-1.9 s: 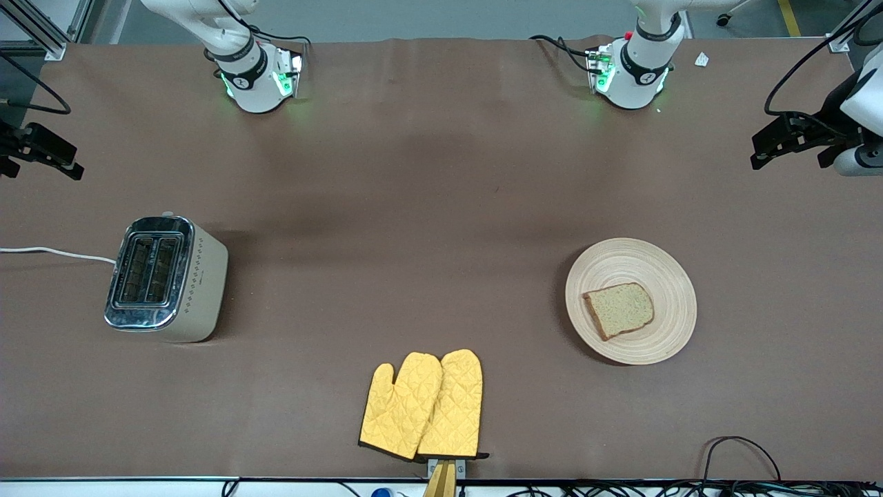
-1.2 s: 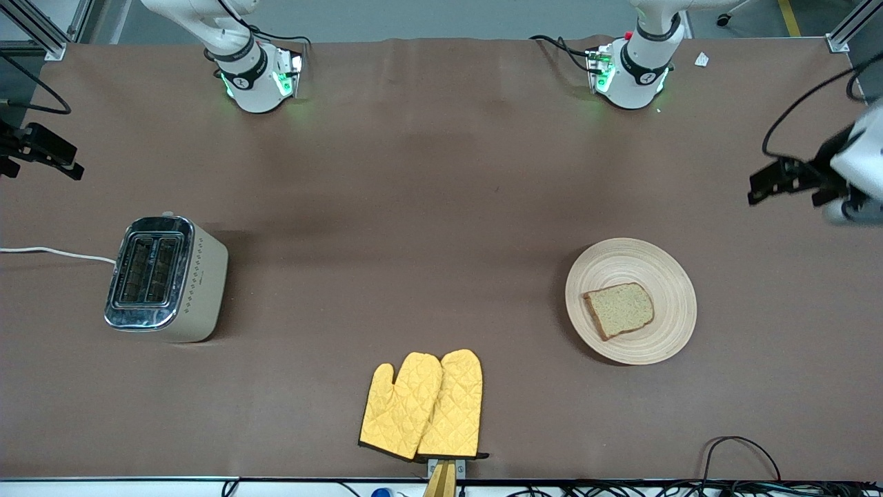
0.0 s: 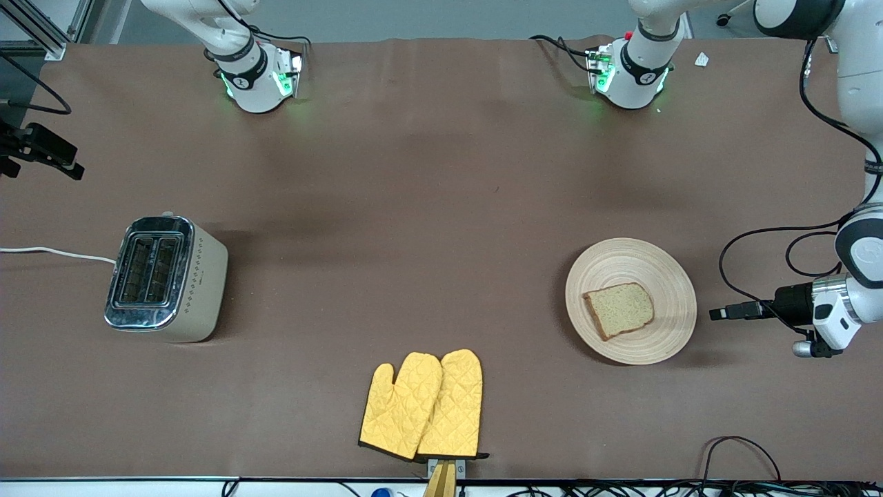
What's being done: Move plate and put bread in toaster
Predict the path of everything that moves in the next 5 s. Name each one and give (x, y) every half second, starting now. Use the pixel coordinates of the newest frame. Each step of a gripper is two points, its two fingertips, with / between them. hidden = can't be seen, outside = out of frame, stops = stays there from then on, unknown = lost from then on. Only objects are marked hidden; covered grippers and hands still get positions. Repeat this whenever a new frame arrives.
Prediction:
round wooden plate: (631, 301) (631, 301) (630, 301) (627, 301) (589, 295) (537, 286) (474, 275) (426, 264) stops
slice of bread: (618, 311) (618, 311) (618, 311) (614, 310) (577, 305) (525, 295) (461, 281) (415, 271) stops
robot's left gripper: (711, 316)/(732, 315) (696, 311)/(709, 315) (684, 308)/(691, 311) (680, 303)/(681, 304) (656, 299)/(657, 300) (596, 296)/(597, 297) (519, 283)/(520, 285) (470, 272)/(471, 273) (467, 273)/(473, 276) (519, 311)/(542, 313) (591, 321)/(628, 324)
robot's right gripper: (19, 172)/(79, 175) (19, 172)/(79, 175) (19, 172)/(79, 175) (16, 175)/(76, 178) (11, 177)/(74, 175) (14, 173)/(74, 176) (14, 172)/(74, 176) (24, 173)/(82, 176) (106, 198)/(156, 197) (254, 231)/(299, 231) (352, 259)/(389, 260)

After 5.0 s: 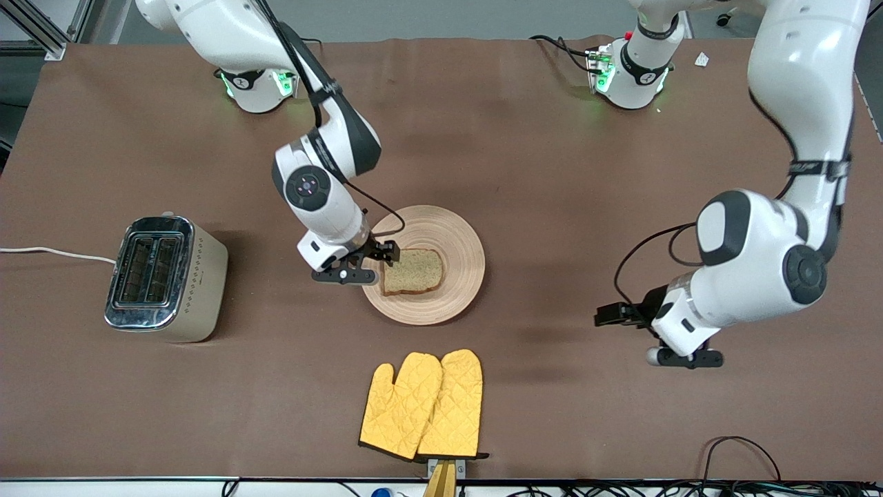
slice of bread: (411, 271) (411, 271) (413, 271) (397, 271) (315, 271) (232, 271) (168, 271) (157, 274) hidden hidden (159, 273)
robot's left gripper: (597, 320)/(635, 323) (677, 272)/(731, 272) (732, 201)/(795, 197) (740, 155)/(803, 149) (738, 148)/(800, 141) (729, 162)/(790, 158) (724, 171)/(784, 166) (726, 174)/(785, 170) (722, 175)/(782, 173) (724, 176)/(784, 175) (730, 177)/(790, 175)
robot's right gripper: (355, 261)/(390, 262) (370, 272)/(391, 273) (378, 278)/(392, 278) (388, 277)/(390, 277) (336, 273)/(339, 274) (201, 268)/(204, 268) (107, 268)/(111, 268) (87, 269)/(91, 269) (106, 271)/(109, 271) (138, 272)/(147, 273) (125, 267)/(172, 274)

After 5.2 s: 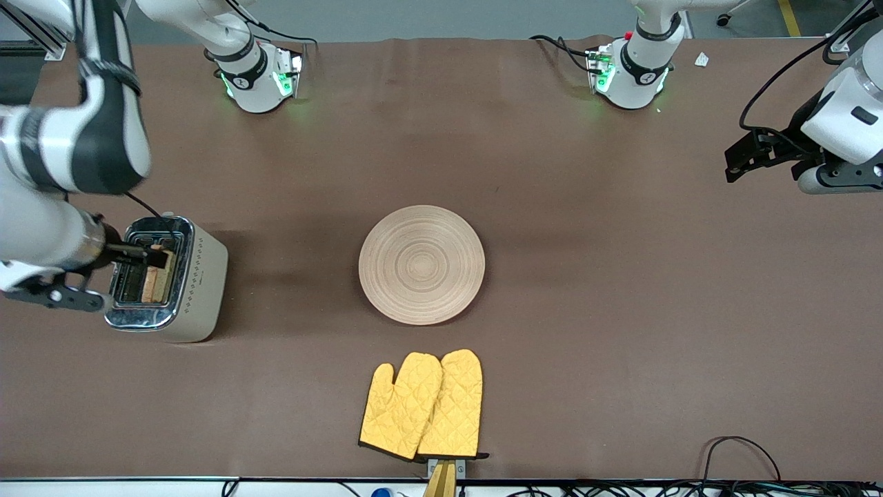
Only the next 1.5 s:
robot's right gripper: (103, 251)/(156, 261) (64, 204)/(118, 212) (44, 179)/(101, 180) (31, 170)/(90, 171)

